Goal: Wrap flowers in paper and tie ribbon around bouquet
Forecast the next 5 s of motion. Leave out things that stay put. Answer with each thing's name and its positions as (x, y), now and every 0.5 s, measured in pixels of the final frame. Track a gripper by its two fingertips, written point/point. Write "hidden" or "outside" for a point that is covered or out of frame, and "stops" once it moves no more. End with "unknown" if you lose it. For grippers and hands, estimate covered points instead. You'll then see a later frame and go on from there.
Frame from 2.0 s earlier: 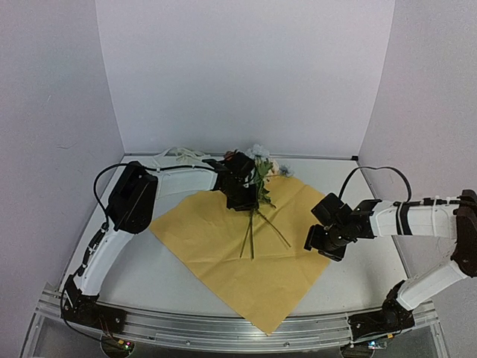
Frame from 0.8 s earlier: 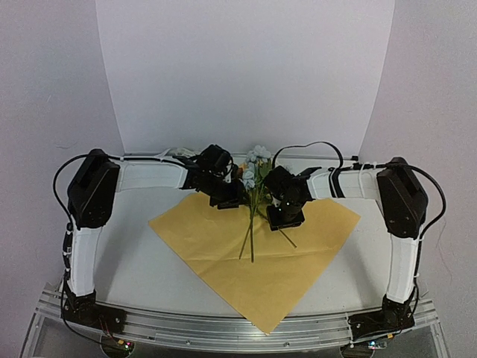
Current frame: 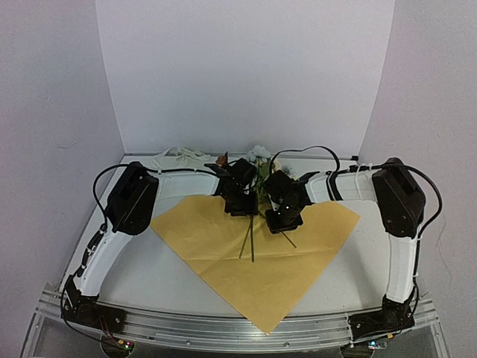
blue flower stem: (256, 189) (254, 189) (251, 185) (247, 180) (244, 176) (246, 170) (246, 170) (241, 169) (243, 165) (248, 174) (244, 182)
orange rose stem: (248, 193) (247, 193) (241, 193) (234, 193) (229, 192) (234, 187) (234, 187) (238, 187) (249, 185) (265, 196) (271, 191)
pink and white flower stem: (264, 196) (262, 195) (258, 191) (255, 188) (252, 184) (256, 177) (256, 177) (250, 175) (253, 172) (261, 186) (263, 187)
left gripper: (250, 216)/(258, 213) (250, 216)/(255, 214) (245, 212)/(250, 210) (240, 207)/(244, 205) (237, 203)/(241, 201) (242, 198)/(246, 195) (242, 198)/(246, 195) (238, 195)/(241, 192) (243, 191)/(246, 188) (243, 192)/(246, 189) (245, 202)/(248, 200)
right gripper: (271, 233)/(276, 226) (270, 233)/(275, 227) (269, 230)/(275, 224) (269, 227)/(275, 222) (266, 224)/(273, 219) (252, 221)/(262, 219) (253, 223)/(262, 221) (258, 228)/(265, 224) (265, 222)/(272, 219) (270, 222)/(277, 219) (278, 221)/(283, 219)

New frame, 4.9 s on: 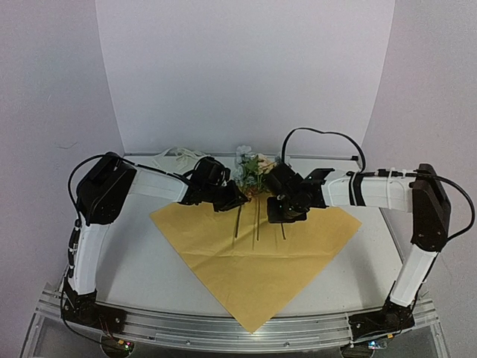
blue flower stem: (244, 181) (243, 187) (241, 193) stops
orange rose stem: (270, 193) (279, 178) (288, 163) (273, 181) (268, 190) (265, 195) stops
left gripper: (245, 202)/(248, 199) (245, 205)/(248, 202) (245, 207)/(248, 204) (243, 209)/(247, 204) (211, 207)/(217, 202) (175, 212)/(184, 204) (155, 231)/(167, 220) (163, 245)/(175, 233) (174, 251)/(184, 239) (182, 255)/(190, 247) (191, 260)/(196, 254)
right gripper: (277, 222)/(282, 220) (285, 215)/(290, 214) (294, 208)/(298, 207) (275, 214)/(279, 214) (262, 222)/(267, 222) (253, 229)/(262, 228) (243, 228)/(259, 228) (244, 230)/(263, 230) (249, 244)/(268, 247) (253, 268)/(269, 278) (256, 291)/(271, 308)

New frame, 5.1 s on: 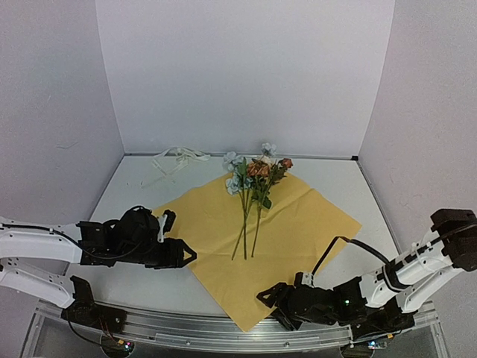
yellow-orange wrapping paper: (254, 238) (254, 236) (254, 231) (254, 227) (254, 226) (254, 221) (254, 212) stops
blue flower stem: (239, 193) (239, 193) (239, 193) (239, 193) (239, 193) (239, 193) (240, 188) (241, 183) stops
orange rose stem: (265, 195) (265, 195) (265, 195) (265, 195) (265, 195) (265, 195) (266, 190) (266, 185) stops
left gripper: (192, 261)/(197, 255) (202, 272)/(207, 266) (223, 288)/(219, 275) (243, 291)/(229, 276) (241, 283)/(239, 271) (246, 245)/(249, 238) (251, 205)/(253, 201) (248, 193)/(251, 190) (243, 191)/(245, 188) (238, 189)/(240, 186) (232, 221)/(235, 217)
right gripper: (257, 296)/(271, 314) (264, 294)/(271, 302) (269, 285)/(272, 288) (269, 277)/(272, 280) (266, 268)/(269, 271) (280, 236)/(284, 246) (284, 216)/(287, 231) (272, 222)/(273, 234) (270, 227)/(272, 235) (269, 232)/(272, 236) (271, 234)/(275, 236)

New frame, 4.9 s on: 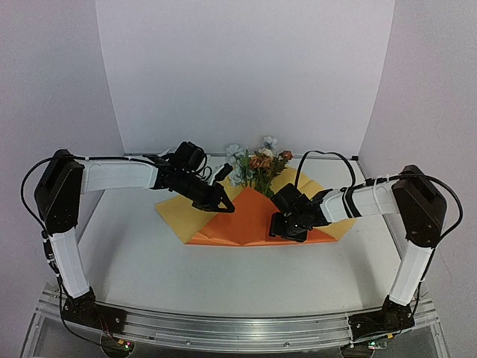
left gripper: (233, 213)/(236, 209) (230, 244)/(233, 240) (229, 243)/(232, 240) (229, 243)/(232, 239) (227, 243)/(230, 239) (224, 241)/(227, 238) (222, 241)/(225, 237) (220, 240)/(223, 236) (220, 237)/(222, 233) (221, 229)/(224, 226) (222, 228)/(225, 225)
right gripper: (270, 235)/(274, 237) (274, 230)/(277, 232) (265, 237)/(269, 239) (261, 244)/(265, 247) (262, 249)/(266, 251) (259, 243)/(263, 245) (271, 245)/(275, 247) (283, 247)/(287, 249) (289, 246)/(293, 248) (288, 241)/(292, 244) (287, 238)/(291, 241)

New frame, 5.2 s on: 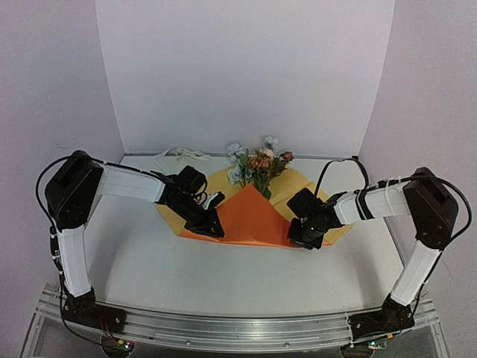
left gripper: (222, 238)/(225, 234) (210, 243)/(213, 240) (191, 241)/(194, 237) (206, 223)/(209, 219) (222, 204)/(225, 200) (233, 211)/(236, 207) (243, 218)/(246, 215) (248, 220)/(251, 217) (250, 218)/(253, 215) stops
right gripper: (288, 239)/(291, 242) (289, 239)/(293, 242) (290, 239)/(294, 242) (298, 237)/(302, 240) (307, 236)/(310, 239) (311, 237)/(315, 241) (316, 238)/(319, 242) (319, 238)/(324, 245) (322, 236)/(329, 248) (321, 230)/(327, 240) (323, 239)/(328, 244)

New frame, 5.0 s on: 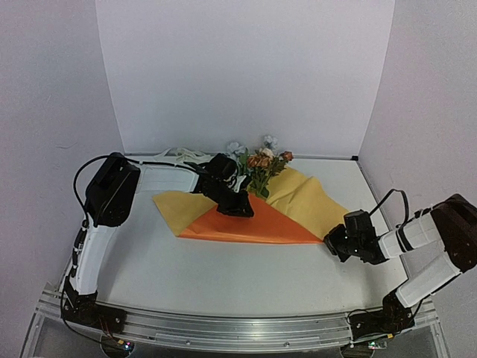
yellow-orange wrapping paper: (252, 207) (257, 210) (260, 213) (260, 214) (260, 214) (259, 214) (257, 214) (255, 214) (253, 214) stops
blue flower stem: (240, 180) (244, 184) (246, 187) stops
orange rose stem: (264, 186) (268, 189) (271, 192) stops
pink and white flower stem: (256, 178) (260, 183) (263, 185) stops
left gripper: (251, 217)/(254, 214) (259, 223)/(262, 220) (274, 238)/(277, 234) (279, 245)/(282, 241) (281, 250)/(283, 246) (282, 246)/(286, 243) (284, 240)/(288, 236) (286, 233)/(290, 229) (288, 226)/(292, 222) (277, 212)/(281, 208) (254, 191)/(257, 188)
right gripper: (323, 239)/(328, 244) (331, 244)/(334, 247) (335, 246)/(338, 249) (334, 246)/(337, 249) (331, 246)/(334, 249) (327, 244)/(329, 248) (322, 243)/(324, 248) (317, 242)/(318, 248) (312, 241)/(313, 248) (308, 239)/(309, 247) (305, 236)/(306, 243)

